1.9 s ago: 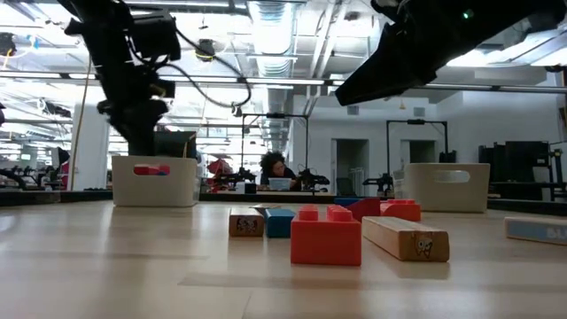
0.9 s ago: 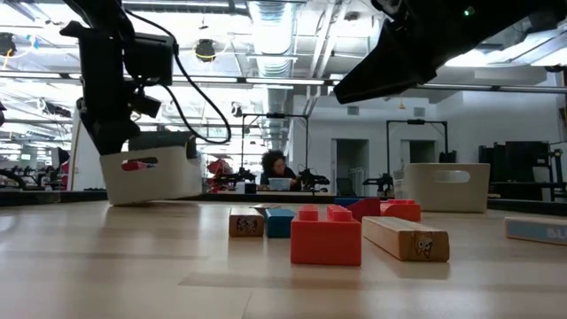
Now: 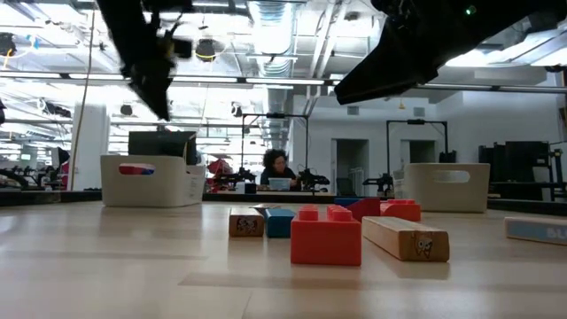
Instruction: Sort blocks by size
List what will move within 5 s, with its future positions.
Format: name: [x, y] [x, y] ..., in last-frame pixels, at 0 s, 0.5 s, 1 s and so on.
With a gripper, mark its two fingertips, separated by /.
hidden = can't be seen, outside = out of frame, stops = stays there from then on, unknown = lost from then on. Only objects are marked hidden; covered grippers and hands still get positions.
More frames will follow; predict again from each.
dark blue block: [347, 204] [347, 204] [347, 204] [347, 204] [347, 204] [351, 202] [349, 203] [360, 203] [382, 204] [389, 202] [388, 200]
robot's left gripper: [161, 120]/[167, 123] [222, 128]/[226, 127] [256, 149]/[263, 153] [256, 119]/[263, 125] [204, 113]/[210, 116] [182, 109]/[188, 107] [180, 114]/[186, 112] stops
robot's right gripper: [336, 92]/[338, 100] [370, 153]/[376, 152] [389, 178]/[386, 170] [361, 164]/[350, 159] [347, 180]/[334, 174] [361, 209]/[344, 200] [358, 207]/[346, 199] [379, 209]/[374, 201] [394, 194]/[380, 187] [410, 199]/[387, 191] [411, 216]/[384, 208]

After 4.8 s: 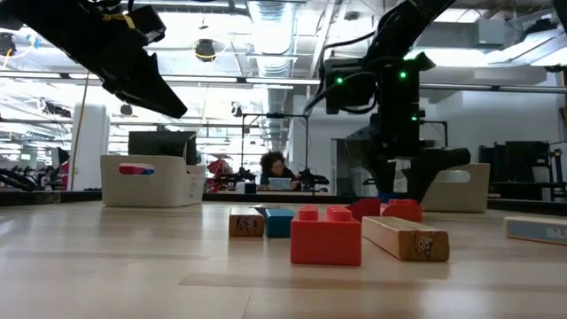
dark blue block: [390, 200] [384, 200] [398, 190] [425, 173] [447, 160] hidden hidden hidden hidden hidden hidden
robot's right gripper: [416, 214]/[388, 206] [403, 215]/[385, 209] [401, 184]/[391, 178] [429, 127]/[431, 122] [465, 165]/[466, 158] [410, 112]/[409, 112] [404, 171]/[394, 163] [398, 197]/[389, 190] [399, 204]/[390, 197] [396, 204]/[389, 200] [409, 206]/[403, 203]

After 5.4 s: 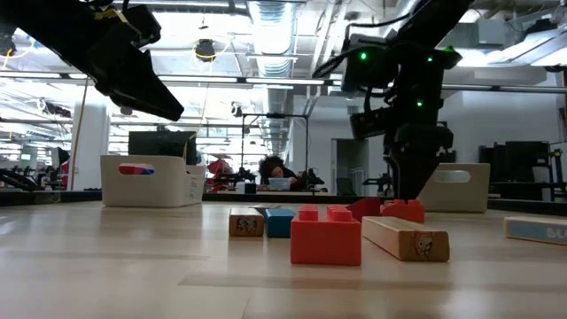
small red block: [390, 208] hidden [400, 148] hidden hidden hidden hidden hidden hidden hidden hidden
red curved studded brick: [403, 212] [403, 212] [403, 212] [403, 212] [403, 212] [403, 212] [403, 212] [415, 189] [429, 163] [446, 133] hidden
robot's left gripper: [180, 116]/[184, 111] [180, 116]/[183, 111] [180, 117]/[183, 112] [181, 115]/[185, 109] [208, 111]/[213, 104] [215, 109]/[221, 102] [215, 109]/[220, 102] [214, 111]/[219, 104] [211, 116]/[216, 110] stops
robot's right gripper: [405, 211]/[400, 208] [406, 220]/[402, 217] [410, 141]/[415, 135] [440, 160]/[447, 154] [404, 122]/[403, 127] [396, 184]/[398, 178] [397, 205]/[401, 201] [394, 231]/[398, 226] [418, 148]/[423, 147] [438, 145]/[450, 141] [428, 125]/[436, 132]

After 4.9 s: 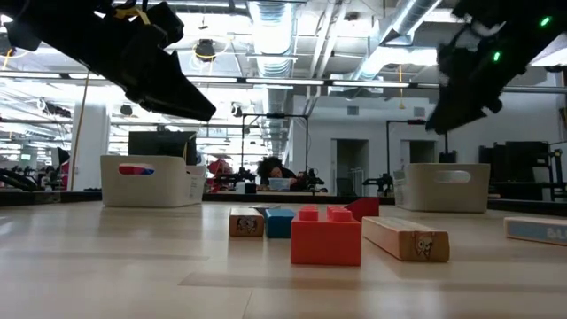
small orange block: hidden hidden hidden hidden hidden hidden [463, 122] [454, 146] [446, 170] hidden hidden
robot's right gripper: [427, 132]/[439, 135] [526, 142]/[508, 152] outside outside outside outside/[551, 187] [458, 128]/[463, 118] [433, 140]/[439, 134] [430, 168]/[438, 164] [434, 179]/[444, 172] [398, 108]/[405, 112]

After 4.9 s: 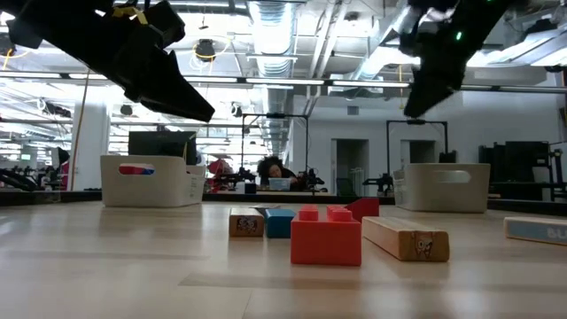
dark red wedge block: [362, 210] [362, 210] [362, 210] [362, 210] [362, 210] [362, 210] [347, 185] [430, 131] [438, 130] [345, 82] [291, 97]
robot's left gripper: [211, 117]/[214, 113] [215, 110]/[220, 103] [210, 119]/[214, 112] [208, 119]/[212, 111] [209, 119]/[212, 111] [209, 118]/[213, 111] [208, 119]/[212, 112] [208, 119]/[212, 113] [208, 119]/[212, 113] [236, 105]/[230, 110] [274, 93]/[270, 107]
robot's right gripper: [406, 118]/[413, 120] [357, 136]/[368, 140] [327, 185]/[344, 185] [342, 191]/[359, 189] [346, 196]/[364, 197] [340, 223]/[357, 221] [342, 190]/[351, 189] [426, 131]/[436, 129] [435, 131]/[444, 127] [348, 76]/[351, 90] [291, 83]/[294, 102]

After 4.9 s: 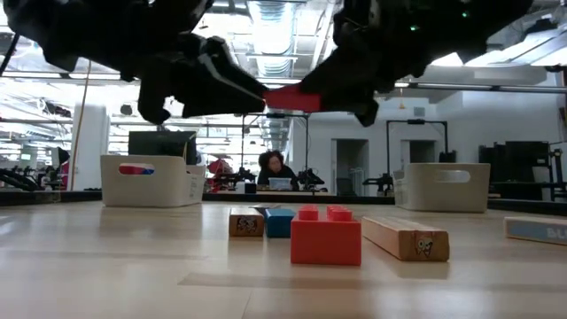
dark red wedge block: [292, 98] [287, 91] [283, 85] [277, 100] [236, 121] [172, 127] [158, 151] hidden hidden hidden hidden
robot's left gripper: [269, 94]/[265, 106] [275, 92]/[273, 101] [275, 94]/[275, 95] [272, 114]/[272, 114] [232, 113]/[232, 113] [160, 132]/[160, 132] [145, 144]/[148, 144] [144, 134]/[154, 137] [175, 118]/[180, 117] [175, 129]/[160, 125] [213, 130]/[201, 130]
robot's right gripper: [300, 89]/[302, 107] [286, 76]/[288, 96] [284, 72]/[289, 100] [311, 74]/[317, 100] [370, 147]/[379, 157] [405, 119]/[407, 134] [400, 118]/[404, 132] [401, 119]/[404, 132] [401, 118]/[403, 136] [423, 115]/[418, 135] [437, 166]/[431, 174]

